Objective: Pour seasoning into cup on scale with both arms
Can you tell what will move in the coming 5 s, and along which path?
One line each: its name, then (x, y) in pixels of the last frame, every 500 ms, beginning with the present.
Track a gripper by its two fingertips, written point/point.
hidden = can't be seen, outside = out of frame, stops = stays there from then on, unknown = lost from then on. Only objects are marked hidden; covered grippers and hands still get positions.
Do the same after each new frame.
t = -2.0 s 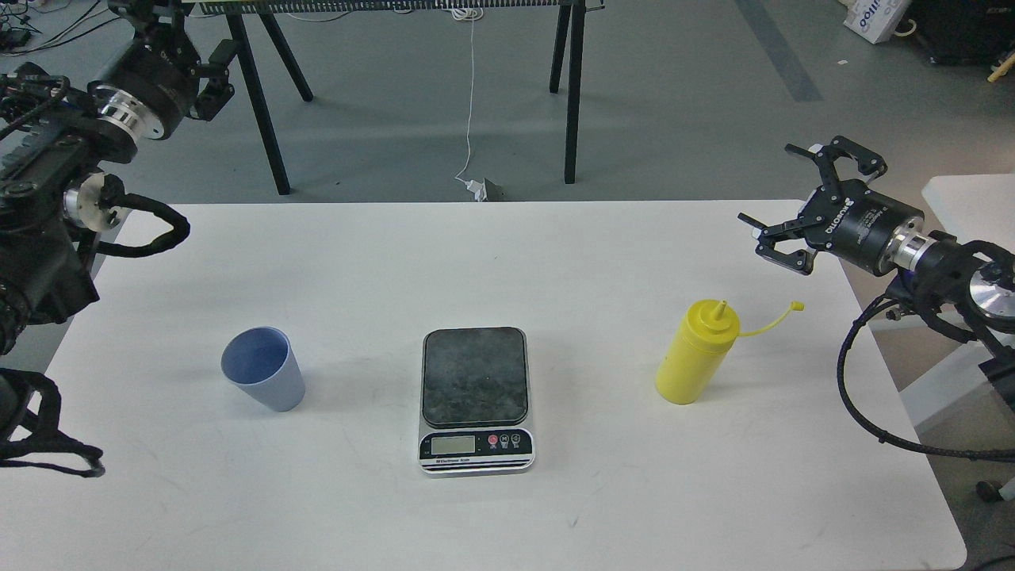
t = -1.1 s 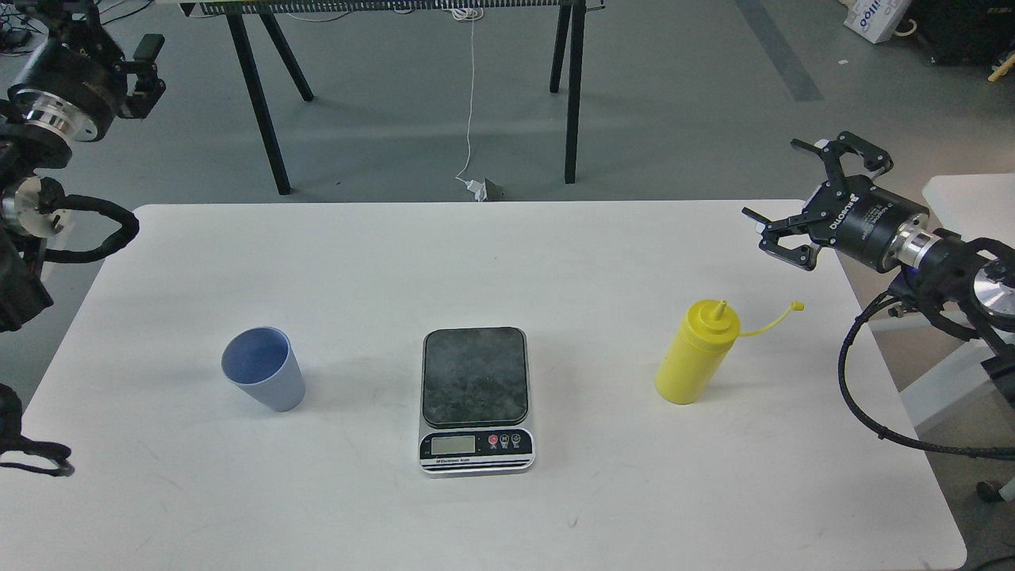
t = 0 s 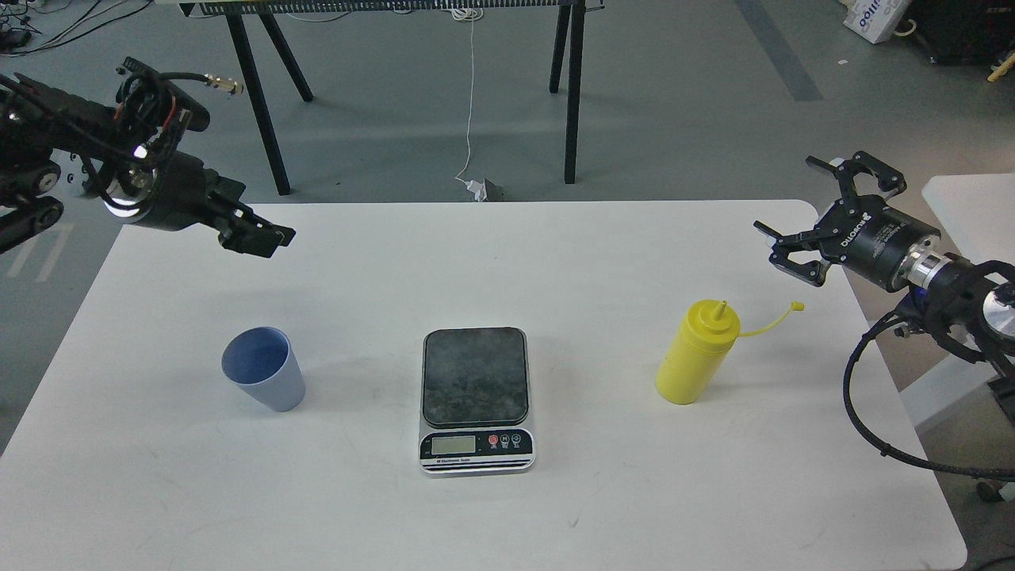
blue plastic cup: (265, 370) (265, 370) (265, 370) (265, 370) (273, 357) (337, 200) (516, 306) (486, 337) (478, 353) (478, 358) (479, 362)
robot's left gripper: (290, 239)/(245, 195) (272, 328)/(231, 288) (272, 367)/(233, 329) (278, 361)/(261, 344) (265, 347)/(264, 345) (337, 177)/(335, 175) (534, 280)/(533, 278) (475, 318)/(474, 317) (469, 339)/(467, 335) (477, 360)/(458, 326) (502, 257)/(468, 229)
robot's right gripper: (805, 165)/(757, 223) (805, 175)/(758, 232) (808, 177)/(760, 234) (819, 181)/(770, 237) (822, 191)/(773, 246) (826, 189)/(776, 243) (833, 189)/(782, 243) (838, 193)/(786, 246) (841, 201)/(789, 253) (850, 208)/(798, 260) (847, 207)/(797, 260)

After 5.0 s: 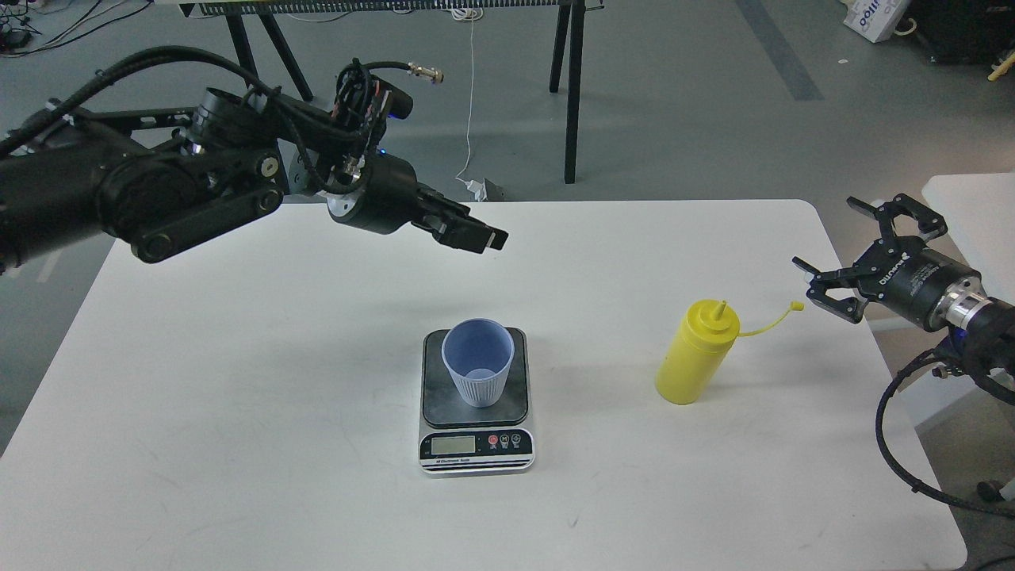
yellow squeeze bottle: (698, 352) (698, 352) (698, 352) (698, 352) (698, 352) (697, 352) (689, 345) (689, 334) (698, 137) (565, 127) (527, 174)
robot's left gripper: (502, 253)/(467, 226) outside outside/(133, 68) (103, 73)/(136, 139) (114, 112)/(149, 174) (129, 128)/(162, 190) (117, 135)/(152, 196) (119, 142)/(153, 202) (90, 139)/(128, 200) (93, 115)/(139, 177) (153, 122)/(199, 180)
robot's right gripper: (846, 206)/(796, 259) (811, 154)/(774, 220) (769, 137)/(736, 207) (1005, 84)/(923, 132) (826, 368)/(777, 379) (765, 345)/(717, 373) (701, 354)/(655, 383) (671, 340)/(647, 355) (676, 194)/(673, 198) (545, 85)/(547, 91) (508, 164)/(513, 166)

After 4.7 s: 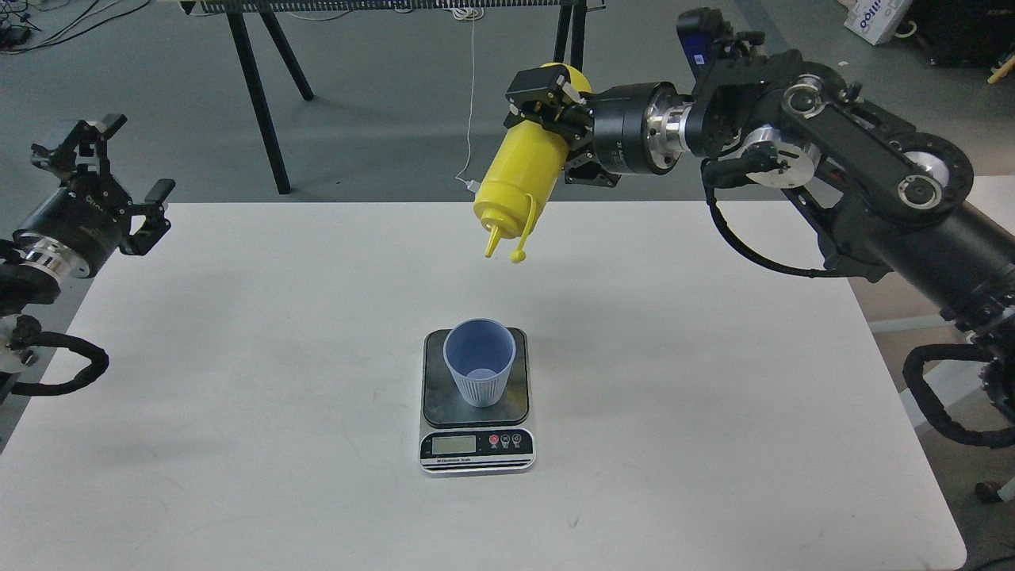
yellow squeeze bottle: (531, 155) (523, 187) (515, 219) (514, 200) (517, 157) hidden (780, 314) (739, 346) (699, 362) (700, 374) (708, 392)
robot's left gripper: (130, 118)/(175, 178) (155, 126)/(200, 183) (155, 128)/(200, 186) (158, 131)/(202, 188) (134, 179)/(176, 234) (135, 202)/(171, 257) (131, 197)/(168, 253) (130, 199)/(167, 254) (118, 195)/(155, 251) stops
robot's right gripper: (506, 141)/(511, 145) (496, 181)/(501, 183) (485, 197)/(490, 198) (484, 212)/(489, 213) (531, 17)/(531, 25) (813, 43)/(804, 47) (767, 282)/(759, 285) (716, 334)/(697, 344) (695, 345)/(654, 373) (702, 348)/(651, 381) (731, 385)/(676, 418)

